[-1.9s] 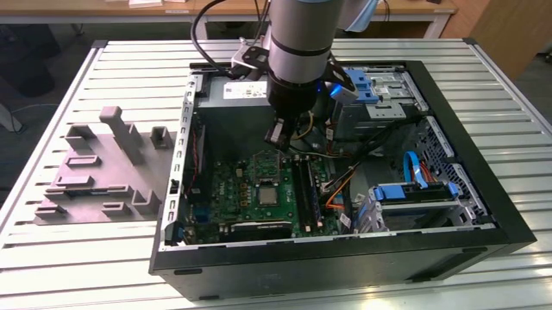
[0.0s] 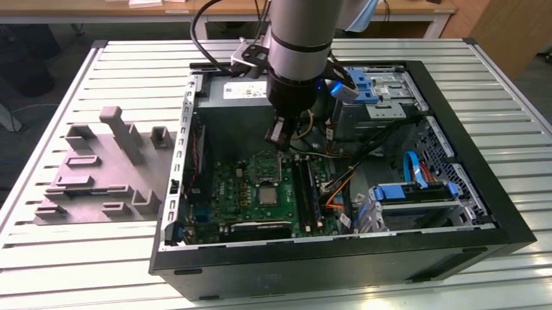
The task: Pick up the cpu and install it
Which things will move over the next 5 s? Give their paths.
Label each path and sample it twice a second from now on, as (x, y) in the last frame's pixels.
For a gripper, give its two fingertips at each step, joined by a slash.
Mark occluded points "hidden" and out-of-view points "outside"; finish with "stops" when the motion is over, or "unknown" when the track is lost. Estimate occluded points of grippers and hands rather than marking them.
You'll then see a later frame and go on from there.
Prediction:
metal CPU socket load plate: (266, 167) (266, 168) (266, 169) (266, 170) (266, 171) (267, 173) (267, 180) (267, 194) stops
gripper: (286, 152)/(286, 152) (286, 154)/(285, 154) (286, 157)/(286, 157) (286, 160)/(286, 160) (286, 163)/(286, 163) (286, 165)/(286, 166) (286, 169)/(286, 169) (286, 173)/(286, 173) stops

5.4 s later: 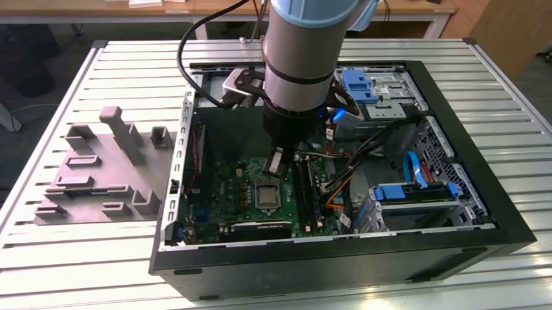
gripper: (285, 177)/(285, 177) (285, 175)/(285, 175) (285, 173)/(285, 173) (285, 170)/(285, 170) (289, 166)/(289, 166) (290, 164)/(290, 164) stops

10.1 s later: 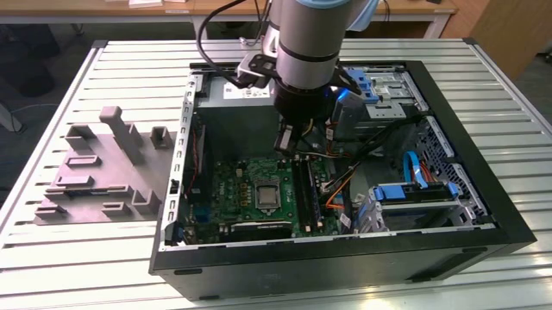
gripper: (292, 158)/(292, 158) (291, 160)/(291, 160) (290, 161)/(290, 162) (290, 162)/(290, 163) (290, 162)/(290, 163) (290, 162)/(290, 163) (290, 163)/(290, 163) (290, 164)/(290, 165) (290, 169)/(289, 169) (289, 171)/(289, 171) (289, 174)/(289, 174)

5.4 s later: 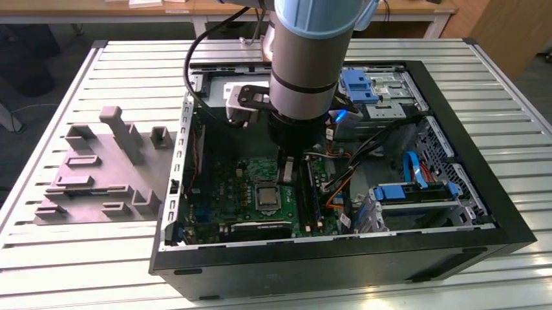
gripper: (289, 184)/(289, 184) (289, 184)/(289, 185) (289, 184)/(289, 185) (289, 184)/(289, 185) (290, 185)/(290, 185) (290, 187)/(290, 187) (290, 189)/(290, 190) (290, 192)/(290, 192) (290, 195)/(290, 195) stops

